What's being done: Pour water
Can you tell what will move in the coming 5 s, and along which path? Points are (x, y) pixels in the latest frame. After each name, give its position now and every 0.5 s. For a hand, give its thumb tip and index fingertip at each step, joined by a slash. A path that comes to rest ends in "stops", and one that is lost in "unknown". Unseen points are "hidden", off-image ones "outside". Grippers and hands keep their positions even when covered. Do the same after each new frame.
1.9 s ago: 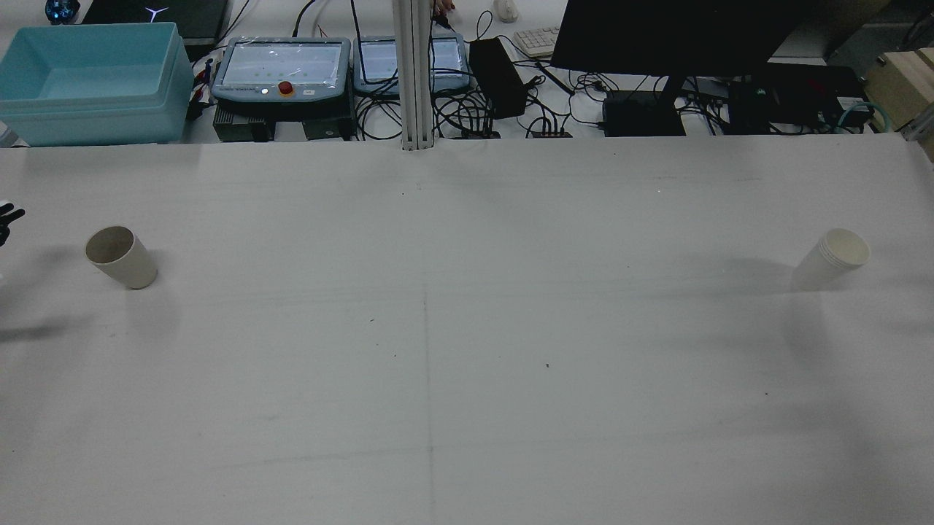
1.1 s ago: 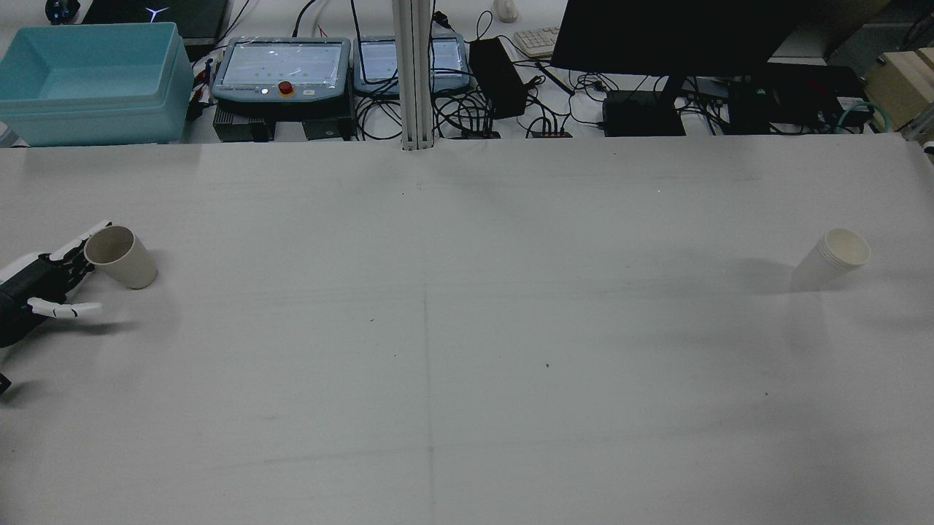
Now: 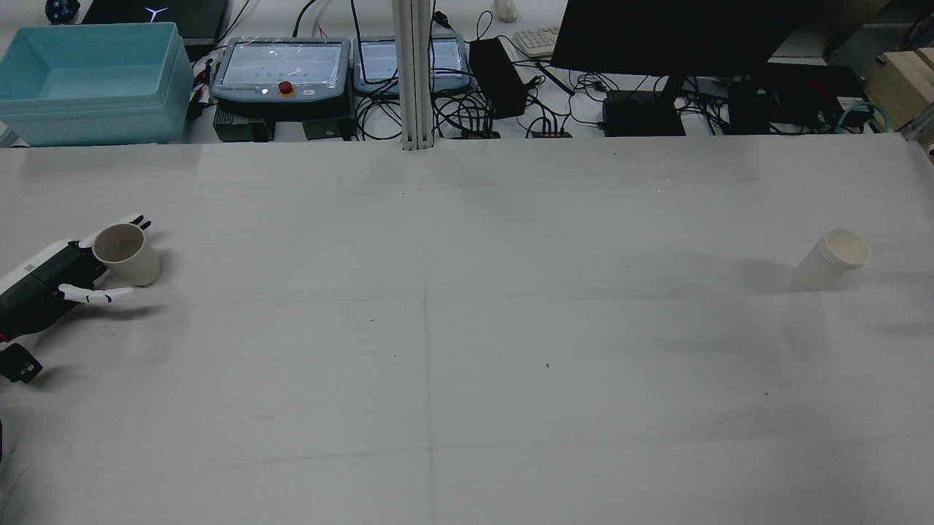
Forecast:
beige cup: (127, 254) (138, 251) (170, 236) (96, 157) (61, 129) (62, 139) (63, 149) (63, 152) (62, 152) (45, 161) (44, 166)
white paper cup: (832, 260) (832, 260) (832, 260) (832, 260) (832, 260) (832, 260) (832, 260) (832, 260) (832, 259) (804, 243) (761, 187)
left robot hand: (136, 292)/(143, 216) (157, 282)/(164, 209) (177, 263)/(192, 197) (110, 192)/(149, 127) (71, 169)/(127, 99) (69, 180)/(133, 110) (68, 190)/(138, 122) (68, 194)/(140, 125) (67, 195)/(139, 125) (47, 203)/(122, 132) (46, 208)/(121, 138)
right robot hand: outside outside outside outside outside outside (933, 295)/(893, 227) (900, 290)/(871, 225) (850, 283)/(834, 218) (798, 269)/(777, 225) (748, 218)/(730, 175)

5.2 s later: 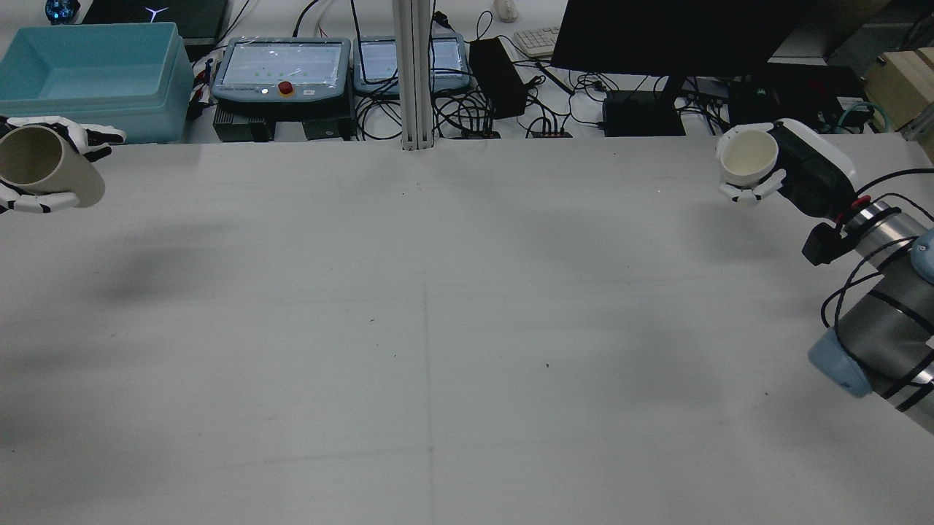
beige cup: (48, 166) (216, 244) (255, 278) (247, 250) (233, 232) (212, 216) (158, 203) (38, 201) (30, 232) (22, 264) (20, 286)
white paper cup: (749, 165) (662, 43) (539, 4) (313, 50) (318, 103) (386, 141) (575, 139) (780, 124) (826, 154) (873, 185) (903, 199)
left robot hand: (51, 207)/(126, 139) (214, 279)/(272, 228) (253, 308)/(307, 264) (243, 280)/(302, 238) (228, 262)/(293, 220) (206, 247)/(275, 204) (152, 235)/(224, 190) (30, 237)/(107, 180) (22, 267)/(95, 206) (14, 297)/(83, 232) (8, 314)/(75, 245)
right robot hand: (734, 197)/(719, 147) (644, 77)/(633, 21) (541, 21)/(512, 2) (309, 106)/(299, 21) (322, 150)/(301, 69) (390, 180)/(364, 104) (558, 182)/(548, 108) (757, 162)/(743, 109) (807, 188)/(789, 142) (856, 214)/(834, 174) (889, 226)/(864, 190)

